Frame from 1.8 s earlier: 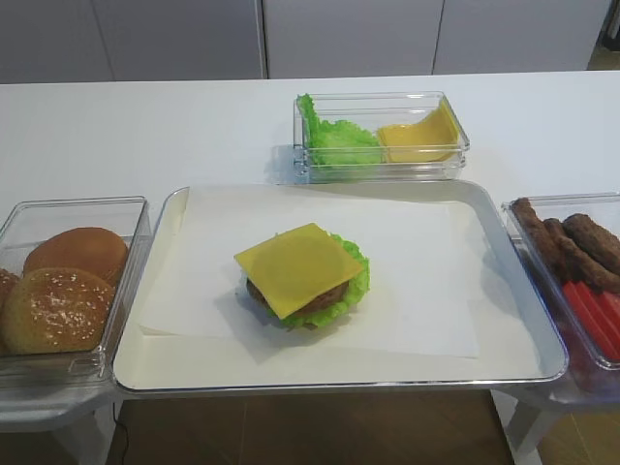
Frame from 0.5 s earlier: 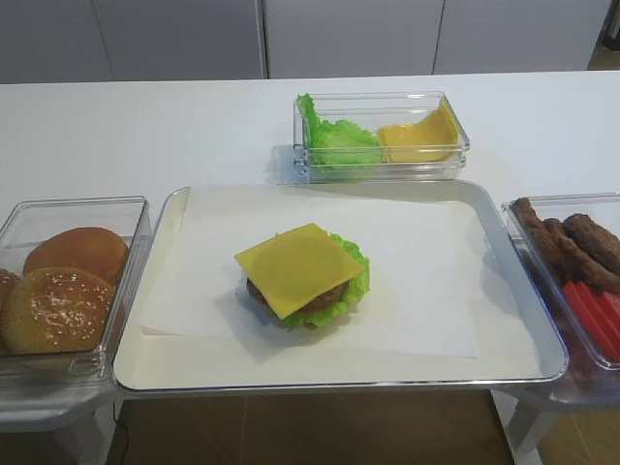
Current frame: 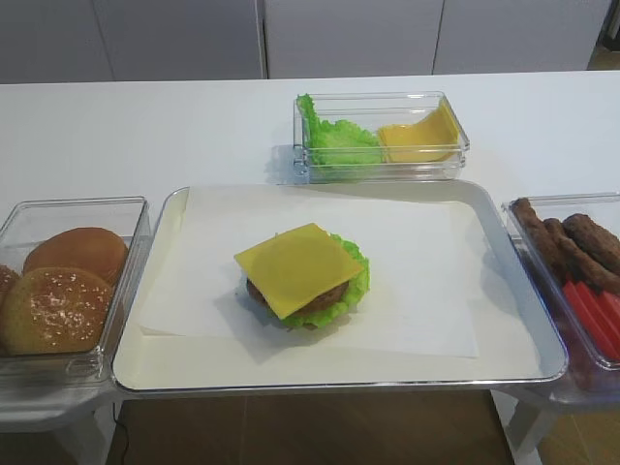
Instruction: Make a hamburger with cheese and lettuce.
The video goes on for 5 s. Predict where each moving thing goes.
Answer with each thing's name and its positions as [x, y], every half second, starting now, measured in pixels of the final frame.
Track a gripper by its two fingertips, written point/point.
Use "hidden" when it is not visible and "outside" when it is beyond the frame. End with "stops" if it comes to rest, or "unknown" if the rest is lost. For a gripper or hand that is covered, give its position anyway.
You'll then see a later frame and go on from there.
sesame top bun: [2, 299] [0, 297] [1, 290] [0, 254] [0, 219] [90, 206] [181, 193] [269, 195] [304, 212] [316, 232] [308, 226]
robot's left gripper: outside outside outside outside outside outside [109, 132]/[119, 123] [240, 181]/[251, 170] [278, 199]/[287, 187] [289, 218]/[298, 206] [269, 204]/[277, 191]

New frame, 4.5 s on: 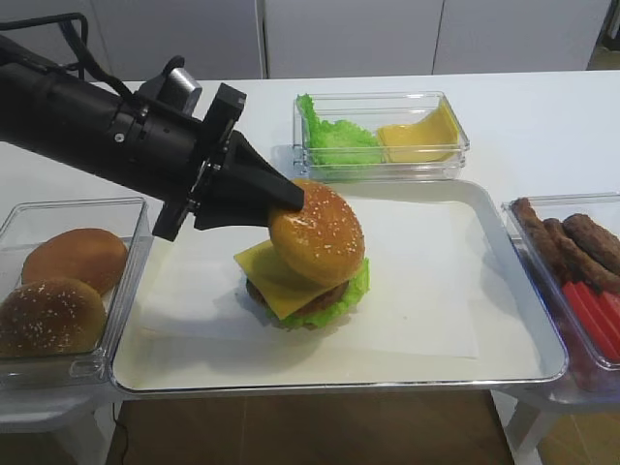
sesame top bun: [317, 232] [308, 226] [299, 219] [299, 219] [302, 223] [302, 231] [302, 239] [303, 240] [301, 243] [293, 250] [291, 250]
robot's left gripper: [289, 217]/[298, 205] [269, 204]/[277, 191] [269, 204]/[277, 192] [266, 212]/[274, 200] [275, 209]/[283, 198] [277, 219]/[285, 207] [277, 226]/[285, 214] [277, 227]/[285, 216] [271, 233]/[282, 216] [257, 253]/[276, 230] [252, 251]/[275, 227]

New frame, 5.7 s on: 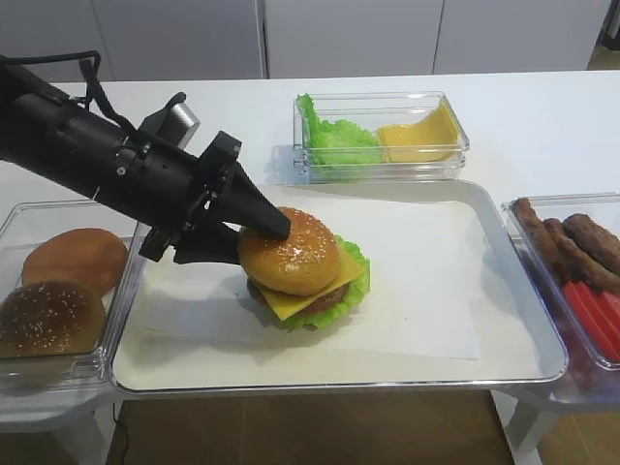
sesame top bun: [289, 251] [286, 253] [284, 253] [283, 251] [286, 247] [297, 257] stops
robot's left gripper: [261, 256]/[284, 233] [249, 251]/[278, 225] [242, 253]/[272, 229] [240, 249]/[270, 225] [243, 235]/[273, 213] [248, 254]/[281, 236] [245, 256]/[278, 239] [241, 248]/[275, 231] [250, 252]/[283, 232] [240, 235]/[274, 216] [117, 154]/[155, 137]

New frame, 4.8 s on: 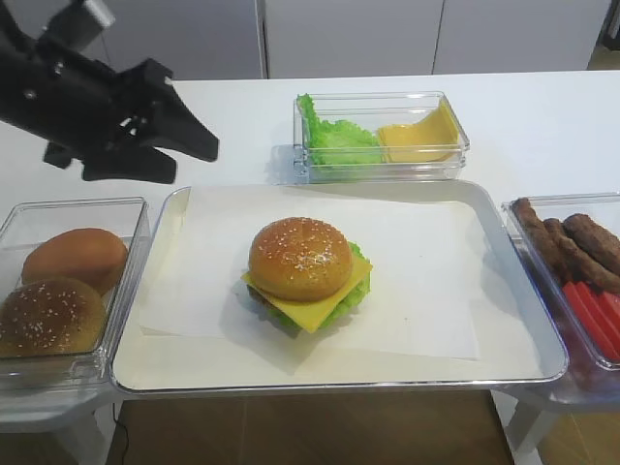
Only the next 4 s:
robot's left gripper: [175, 172]/[209, 152] outside/[28, 131] outside outside outside stops

